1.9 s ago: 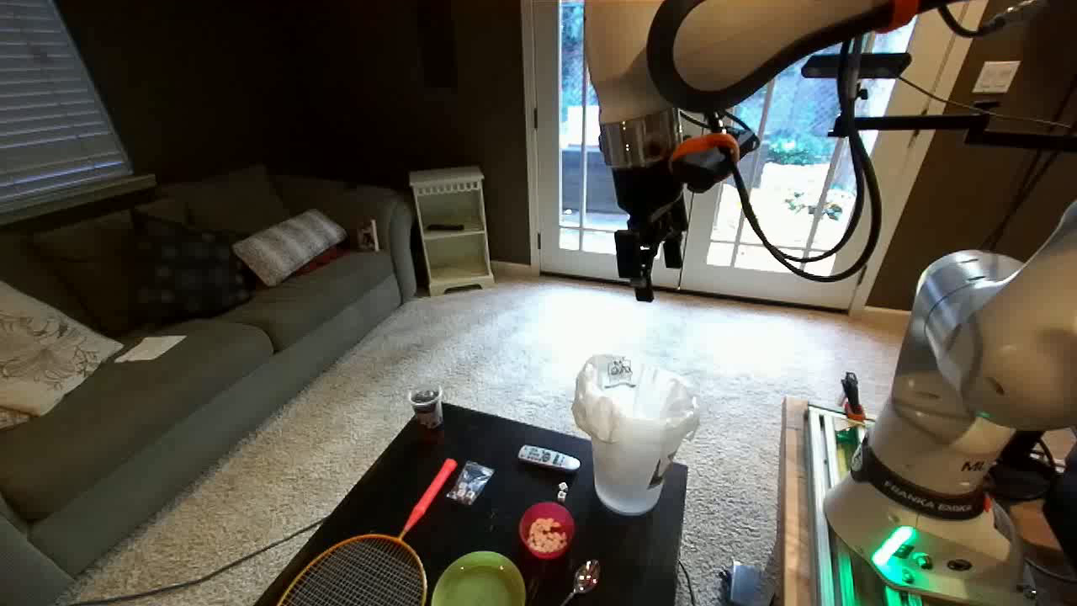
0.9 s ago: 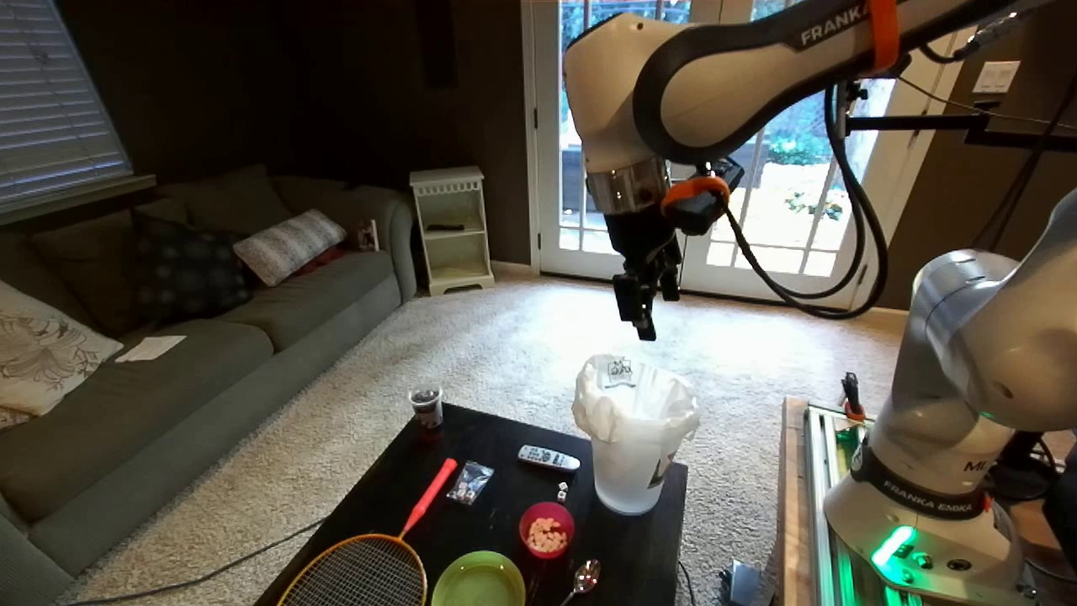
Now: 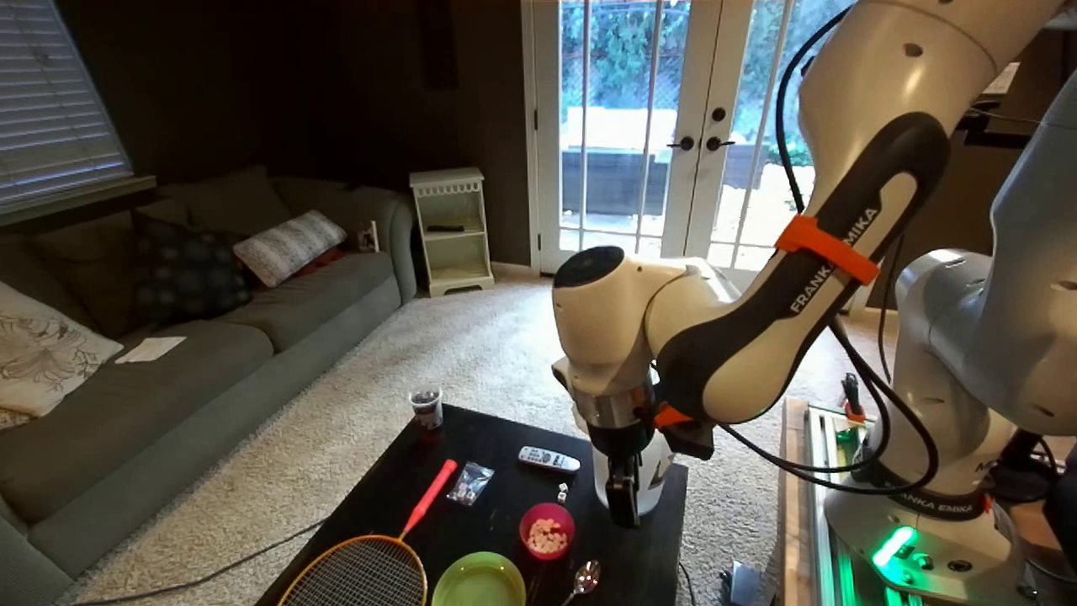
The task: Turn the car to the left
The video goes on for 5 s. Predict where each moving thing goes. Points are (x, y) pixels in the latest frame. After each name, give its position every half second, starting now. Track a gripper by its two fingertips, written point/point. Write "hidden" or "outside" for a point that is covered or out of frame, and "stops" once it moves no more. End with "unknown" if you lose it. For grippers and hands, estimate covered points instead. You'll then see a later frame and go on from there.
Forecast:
gripper: (632, 463)/(627, 519) (637, 490)/(637, 548) (621, 521)/(628, 581) (618, 577)/outside outside outside outside outside outside outside outside

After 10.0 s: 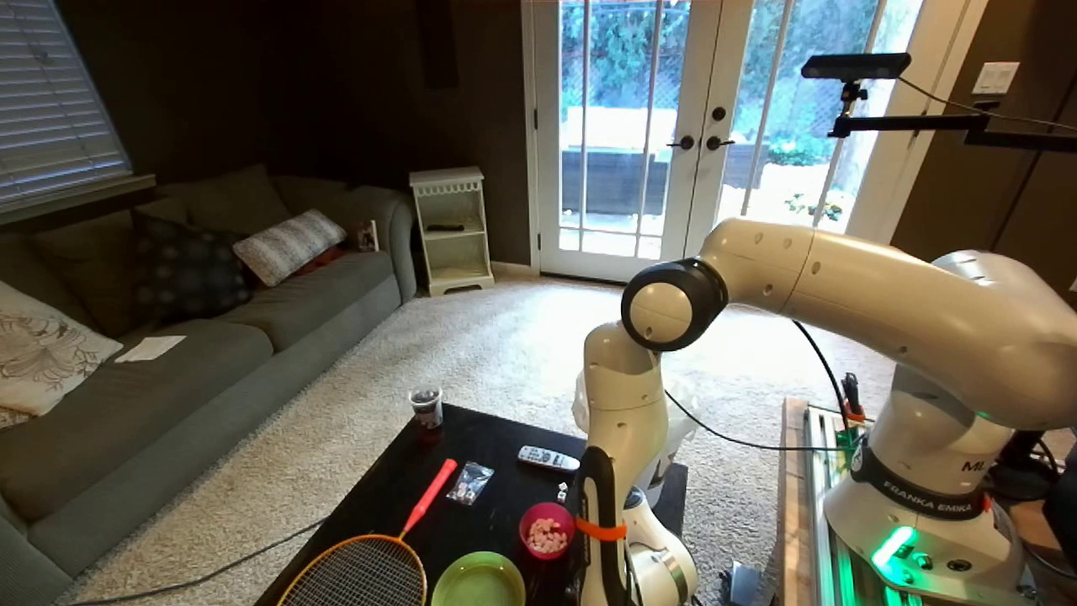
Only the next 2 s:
gripper: outside outside outside/(557, 592) (611, 595)/(564, 576) (613, 594)/(563, 579)

